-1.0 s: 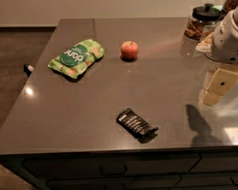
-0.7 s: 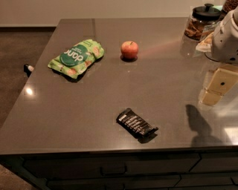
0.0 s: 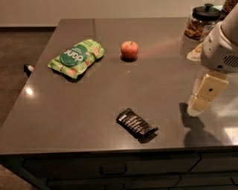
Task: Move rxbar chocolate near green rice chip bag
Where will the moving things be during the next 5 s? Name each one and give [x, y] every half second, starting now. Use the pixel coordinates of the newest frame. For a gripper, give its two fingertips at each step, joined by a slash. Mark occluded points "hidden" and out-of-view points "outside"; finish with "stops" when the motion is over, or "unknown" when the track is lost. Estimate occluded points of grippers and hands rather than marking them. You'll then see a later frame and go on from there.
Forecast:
black rxbar chocolate bar: [136, 124] [136, 124] [136, 124] [136, 124] [136, 124] [136, 123] [136, 122] [138, 119] [138, 118] [115, 103] [92, 93]
robot gripper with tan fingers: [192, 114]/[188, 57] [176, 129]/[175, 71] [149, 142]/[152, 82] [133, 145]/[139, 86] [129, 144]/[137, 89] [130, 142]/[137, 94] [132, 138]/[136, 105] [134, 129]/[136, 111] [135, 125]/[136, 112] [112, 109]/[114, 98] [88, 92]/[90, 86]

